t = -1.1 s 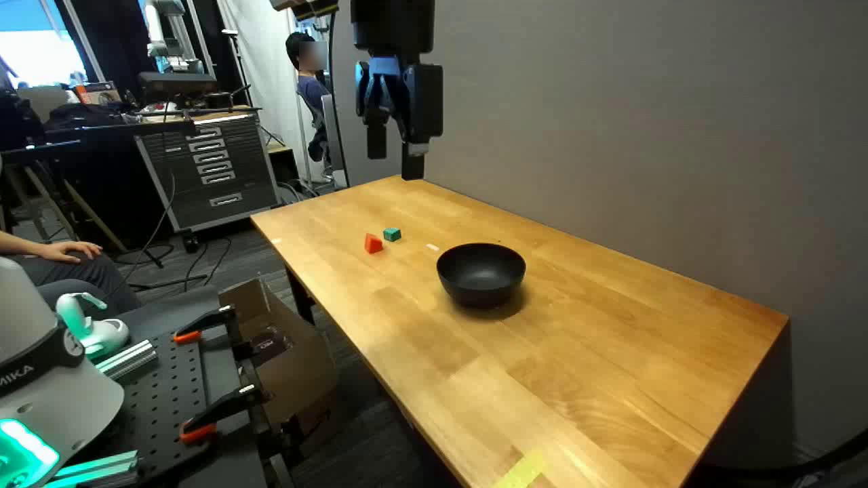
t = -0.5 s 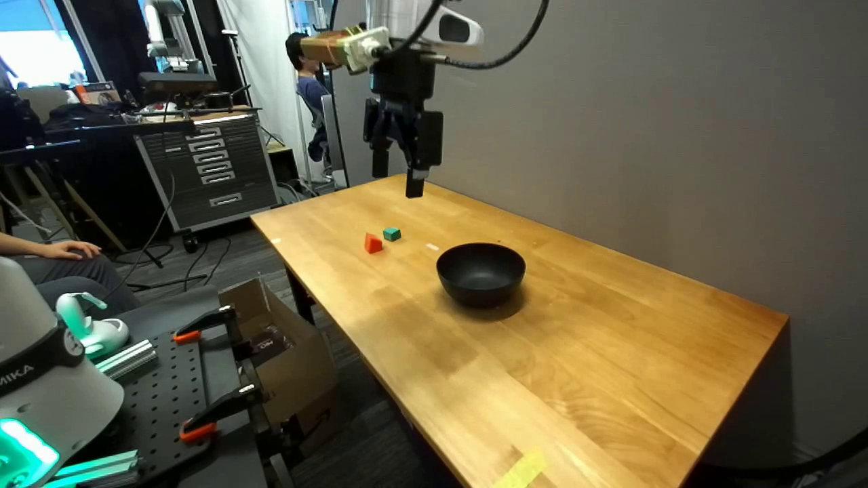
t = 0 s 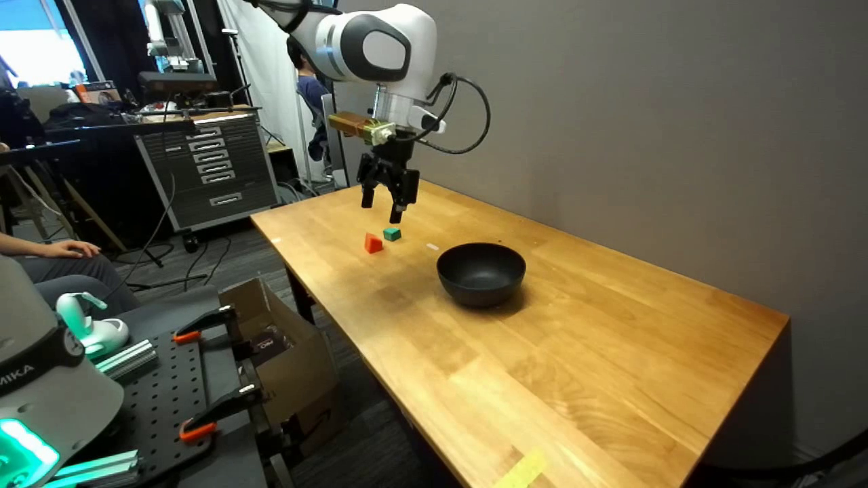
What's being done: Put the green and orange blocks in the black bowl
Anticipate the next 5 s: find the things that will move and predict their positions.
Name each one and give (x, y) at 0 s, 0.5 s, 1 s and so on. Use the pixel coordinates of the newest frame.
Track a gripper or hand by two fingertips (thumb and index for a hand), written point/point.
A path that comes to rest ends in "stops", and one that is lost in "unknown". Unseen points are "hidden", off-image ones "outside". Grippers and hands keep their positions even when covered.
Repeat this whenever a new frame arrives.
orange block: (373, 244) (373, 244) (373, 244) (375, 245) (378, 243) (382, 244) (402, 241) (462, 226) (490, 249) (467, 281) (467, 281)
human hand on the left: outside outside (6, 138)/(18, 145) (14, 136)/(31, 142) (14, 142)/(31, 148) (13, 143)/(30, 151) (7, 141)/(21, 144) (12, 159)/(30, 159) (8, 167)/(24, 165) (7, 129)/(20, 134) (16, 125)/(33, 129)
gripper: (395, 223)/(368, 209) (371, 236)/(348, 223) (356, 243)/(335, 230) (369, 243)/(351, 230) (386, 243)/(369, 232) (391, 249)/(379, 241) (407, 246)/(396, 241) (481, 221)/(470, 221) (503, 230)/(490, 230) (466, 228)/(449, 223) (407, 221)/(388, 209)

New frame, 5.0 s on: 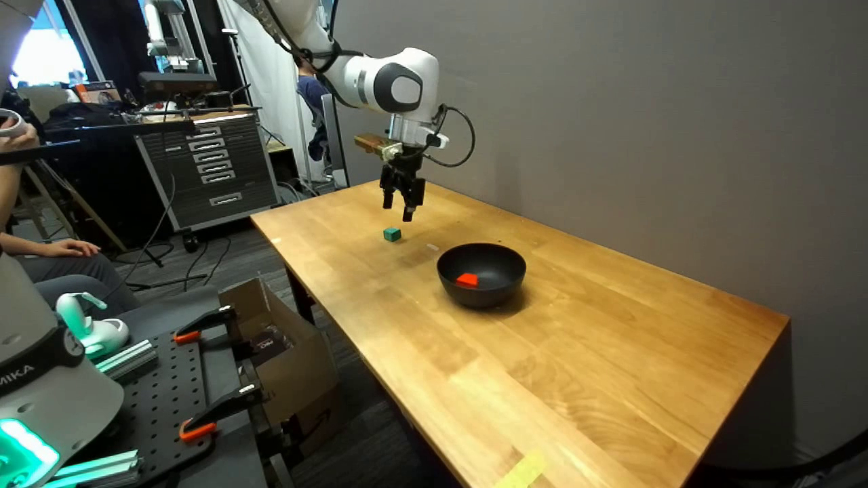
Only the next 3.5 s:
green block: (392, 235) (392, 235) (395, 235) (397, 235) (400, 235) (431, 252) (462, 270) (491, 286)
gripper: (407, 221)/(388, 209) (386, 230)/(365, 217) (388, 236)/(366, 224) (401, 238)/(379, 229) (406, 239)/(395, 234) (459, 225)/(448, 223) (488, 235)/(478, 232) (483, 252)/(462, 240)

